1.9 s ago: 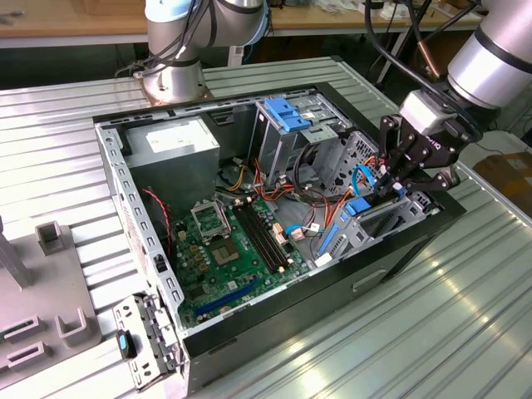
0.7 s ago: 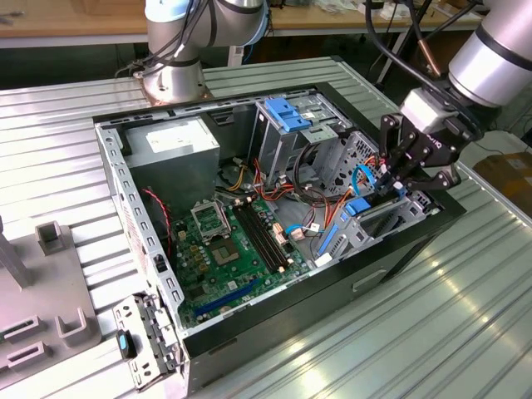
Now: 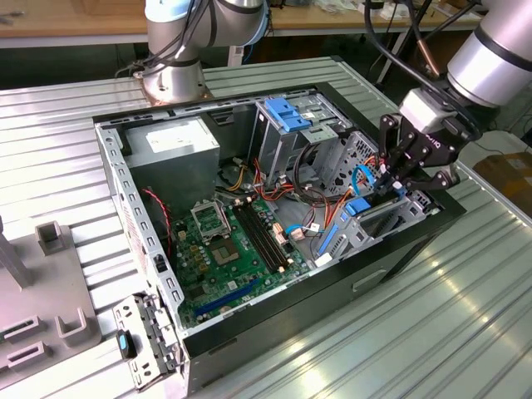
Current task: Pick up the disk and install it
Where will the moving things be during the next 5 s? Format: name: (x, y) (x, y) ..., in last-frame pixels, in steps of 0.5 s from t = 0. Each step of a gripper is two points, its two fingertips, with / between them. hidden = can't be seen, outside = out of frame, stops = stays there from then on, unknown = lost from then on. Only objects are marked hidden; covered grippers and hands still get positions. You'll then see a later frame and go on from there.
gripper: (383, 186)/(385, 189) (382, 187)/(385, 191) (382, 188)/(384, 191) (381, 189)/(384, 193) (381, 191)/(384, 194) (380, 191)/(384, 195) (376, 185)/(389, 201) (375, 182)/(391, 202) (373, 180)/(389, 199) (370, 176)/(386, 195) (370, 169)/(385, 188)

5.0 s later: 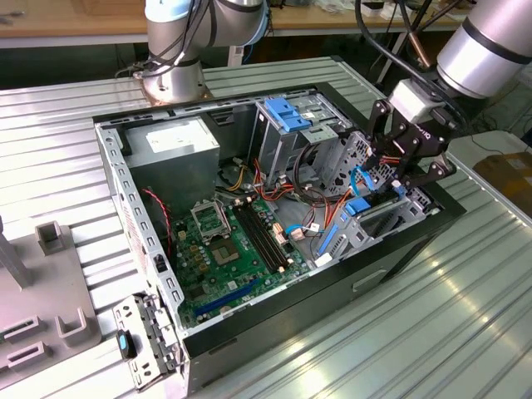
gripper: (370, 169)/(385, 188) (369, 168)/(385, 187) (369, 167)/(384, 186) (367, 165)/(383, 184) (368, 163)/(383, 182) (369, 163)/(384, 182) (372, 159)/(387, 178) (375, 158)/(392, 176) (375, 157)/(393, 175) (377, 156)/(395, 174) (381, 154)/(399, 171)

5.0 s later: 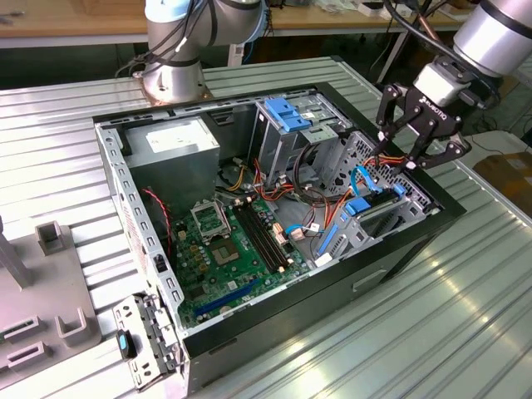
gripper: (381, 154)/(399, 171) (384, 152)/(402, 169) (389, 150)/(407, 167) (391, 148)/(409, 165) (398, 144)/(416, 160) (401, 144)/(421, 159) (400, 147)/(421, 160) (400, 149)/(422, 161) (403, 150)/(425, 161) stops

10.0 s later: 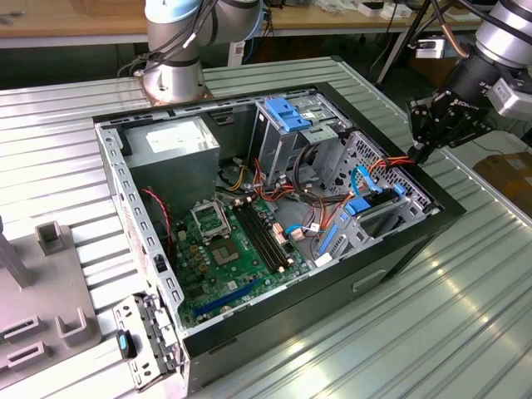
gripper: (415, 157)/(421, 158) (416, 157)/(420, 157) (418, 154)/(422, 155) (420, 152)/(424, 152) (416, 153)/(420, 153) (412, 154)/(416, 155) (412, 154)/(416, 155) (412, 155)/(416, 156) (411, 155)/(415, 156) (408, 156)/(412, 157) (406, 157)/(410, 158)

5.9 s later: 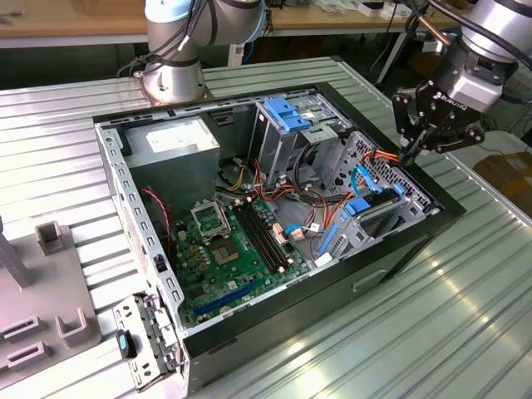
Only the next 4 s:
gripper: (406, 157)/(410, 159) (404, 158)/(408, 160) (401, 159)/(405, 161) (401, 160)/(405, 162) (402, 160)/(405, 163) (401, 161)/(405, 164) (399, 163)/(402, 166) (399, 165)/(403, 168) (401, 168)/(404, 171)

